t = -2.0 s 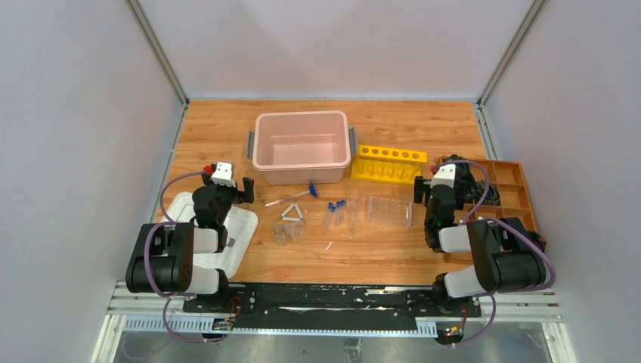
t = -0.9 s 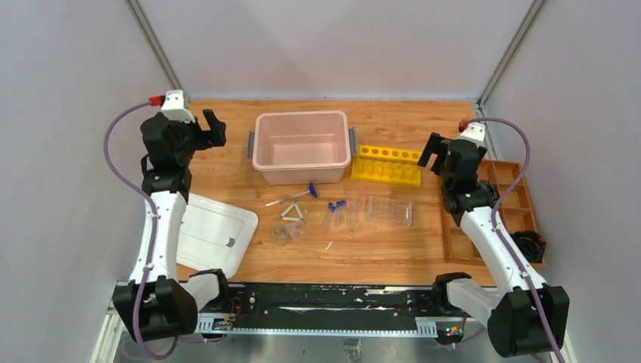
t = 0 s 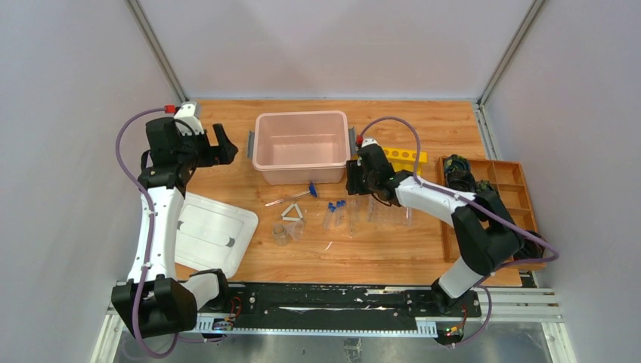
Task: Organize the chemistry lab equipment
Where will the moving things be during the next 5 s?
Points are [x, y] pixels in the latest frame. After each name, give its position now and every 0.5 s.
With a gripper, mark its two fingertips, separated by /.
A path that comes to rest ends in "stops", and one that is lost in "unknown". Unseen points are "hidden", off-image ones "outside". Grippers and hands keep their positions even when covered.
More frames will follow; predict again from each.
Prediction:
clear glass test tube: [352, 219] [352, 219] [353, 219] [352, 218] [324, 202] [299, 195] [285, 190] [280, 187] [276, 188] [296, 180] [362, 154]
robot's left gripper: [209, 150]/[236, 148] [208, 153]/[236, 152] [207, 153]/[236, 152] [213, 153]/[241, 155] [248, 157]/[270, 168] [273, 171]/[290, 181] [286, 173]/[292, 176] [287, 176]/[289, 178] [283, 179]/[286, 183] [274, 172]/[289, 190] [259, 167]/[282, 180]
robot's right gripper: [347, 186]/[360, 185] [340, 188]/[350, 187] [341, 190]/[346, 189] [342, 187]/[347, 187] [315, 167]/[320, 166] [281, 150]/[287, 150] [277, 147]/[283, 147] [277, 147]/[294, 146] [273, 163]/[287, 160] [282, 162]/[287, 161] [391, 117]/[396, 117]

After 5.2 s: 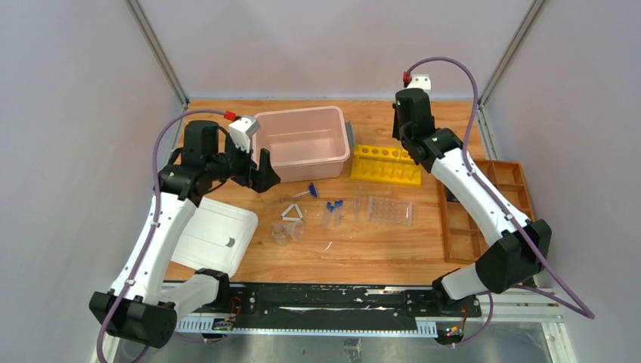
clear glass test tube: [400, 140] [399, 144] [399, 146] [397, 150] [395, 157] stops
robot's left gripper: [257, 166]/[280, 178] [255, 164]/[279, 177] [255, 164]/[279, 177] [256, 165]/[279, 177] [252, 162]/[277, 175] stops
robot's right gripper: [402, 123]/[407, 123] [406, 123]/[411, 124] [401, 124]/[406, 125] [399, 131]/[404, 131] [395, 142]/[402, 142] [396, 131]/[414, 135] [360, 170]/[366, 170] [354, 197]/[362, 198] [357, 189]/[364, 189] [360, 190]/[361, 190] [360, 184]/[360, 184]

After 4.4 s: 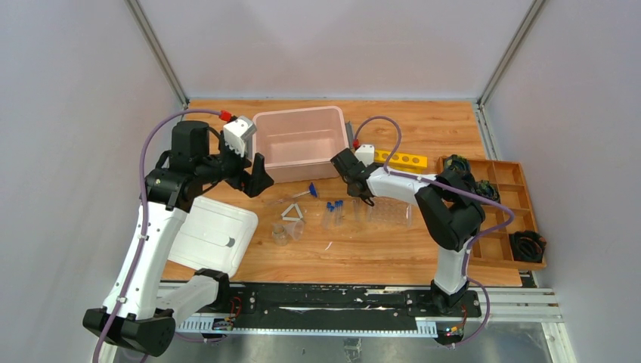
clear glass test tube: [361, 208] [359, 208] [338, 199] [296, 187] [287, 187] [284, 187] [281, 189] [277, 195] [289, 192] [373, 171] [408, 168]
robot's left gripper: [252, 164]/[274, 180] [250, 161]/[274, 178] [255, 160]/[277, 178] [276, 175]/[288, 188] [284, 180]/[291, 187] [288, 182]/[289, 184] [283, 188]/[285, 191] [279, 194]/[280, 198] [273, 188]/[282, 204] [250, 175]/[272, 192] [243, 174]/[268, 190]
robot's right gripper: [359, 190]/[362, 190] [360, 185]/[361, 185] [339, 176]/[339, 176] [291, 164]/[291, 164] [283, 163]/[283, 163] [280, 163]/[280, 163] [277, 159]/[297, 157] [271, 177]/[286, 174] [272, 181]/[274, 181] [389, 146]/[392, 147] [409, 159]/[412, 159]

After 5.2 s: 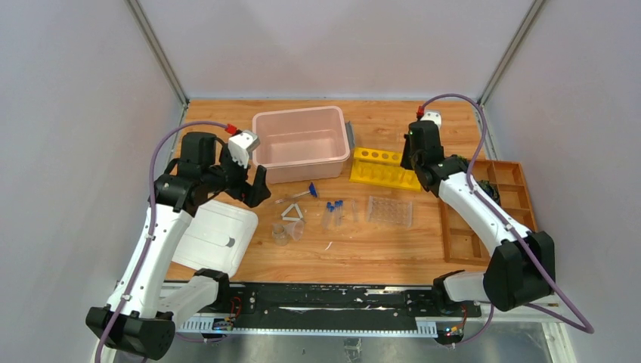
robot's right gripper: [408, 156]/[410, 156] [408, 159]/[411, 159] [408, 160]/[411, 161] [407, 165]/[409, 166] [406, 166]/[409, 167] [404, 171]/[407, 172] [409, 149]/[412, 150] [410, 154]/[413, 154] [409, 157]/[412, 157] [407, 161]/[410, 161] [406, 168]/[409, 169]

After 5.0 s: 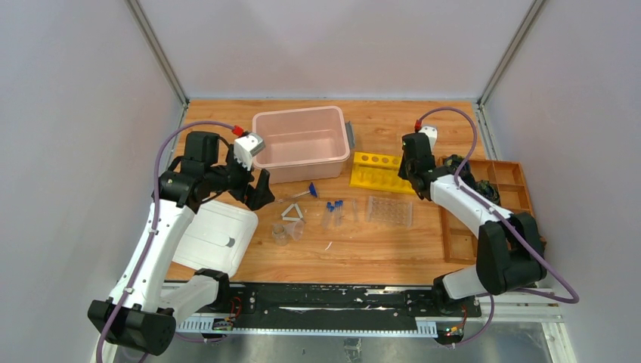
clear glass test tube: [356, 211] [356, 211] [356, 211] [356, 211] [356, 211] [356, 211] [335, 198] [299, 181] [281, 183] [278, 187] [275, 194]
robot's left gripper: [254, 179]/[275, 197] [254, 177]/[275, 195] [254, 177]/[275, 195] [254, 177]/[275, 195] [252, 176]/[273, 195] [252, 174]/[273, 193] [253, 170]/[275, 188] [271, 174]/[286, 186] [282, 182]/[286, 186] [281, 190]/[283, 193] [276, 197]/[278, 201]
robot's right gripper: [406, 168]/[409, 169] [409, 163]/[412, 164] [408, 164]/[419, 167] [374, 175]/[382, 175] [351, 207]/[357, 206] [352, 206]/[355, 206] [344, 179]/[344, 179] [295, 169]/[295, 169] [276, 167]/[276, 167] [272, 164]/[288, 163] [269, 183]/[281, 180]

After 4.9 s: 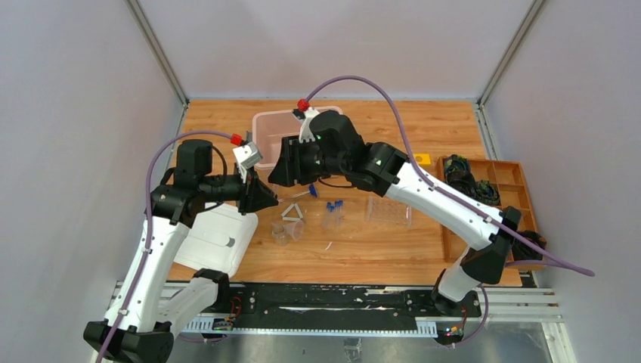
clear glass test tube: [275, 194] [274, 197] [292, 185] [364, 171] [380, 171] [380, 171] [379, 171] [378, 172] [378, 174] [380, 171] [381, 169]
robot's left gripper: [277, 197]/[279, 201] [276, 198]/[278, 201] [265, 182]/[281, 204] [256, 180]/[277, 195] stops
robot's right gripper: [269, 179]/[281, 177] [268, 187]/[274, 185] [291, 175]/[293, 174] [378, 156]/[381, 156] [381, 159]/[384, 159] [382, 157]/[384, 157] [380, 159]/[383, 159] [380, 162]/[382, 162] [379, 166]/[381, 166] [383, 163]/[385, 163] [381, 161]/[387, 161]

